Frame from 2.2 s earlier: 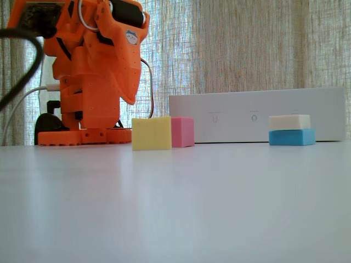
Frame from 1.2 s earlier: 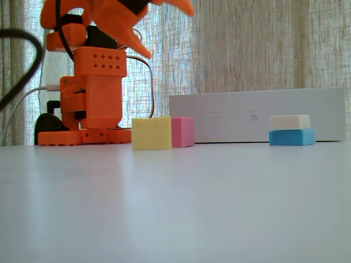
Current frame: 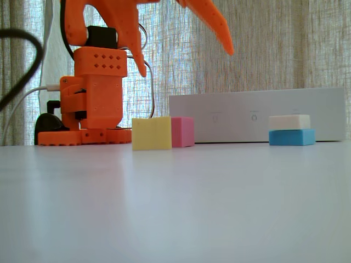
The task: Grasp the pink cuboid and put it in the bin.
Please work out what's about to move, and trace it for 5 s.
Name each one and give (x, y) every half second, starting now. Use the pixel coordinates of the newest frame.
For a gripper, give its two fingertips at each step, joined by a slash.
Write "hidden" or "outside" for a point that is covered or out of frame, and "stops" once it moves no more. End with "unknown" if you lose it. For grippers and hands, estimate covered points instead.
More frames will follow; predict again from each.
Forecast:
pink cuboid: (180, 132) (180, 132) (180, 132) (178, 132) (174, 132) (173, 132) (195, 102) (228, 53) (248, 24) hidden hidden
orange gripper: (144, 76)/(231, 54) (146, 96)/(227, 83) (148, 117)/(223, 111) (151, 131)/(213, 131) (157, 136)/(195, 138) (163, 139)/(184, 143) (188, 111)/(206, 113) (224, 66)/(239, 63) (245, 56)/(270, 39) (254, 69)/(297, 38) (289, 3)/(310, 0)

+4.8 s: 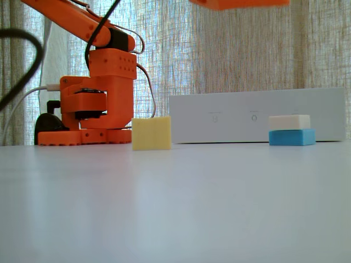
orange gripper: (289, 3)/(310, 0) outside outside (137, 105)/(138, 102) stops

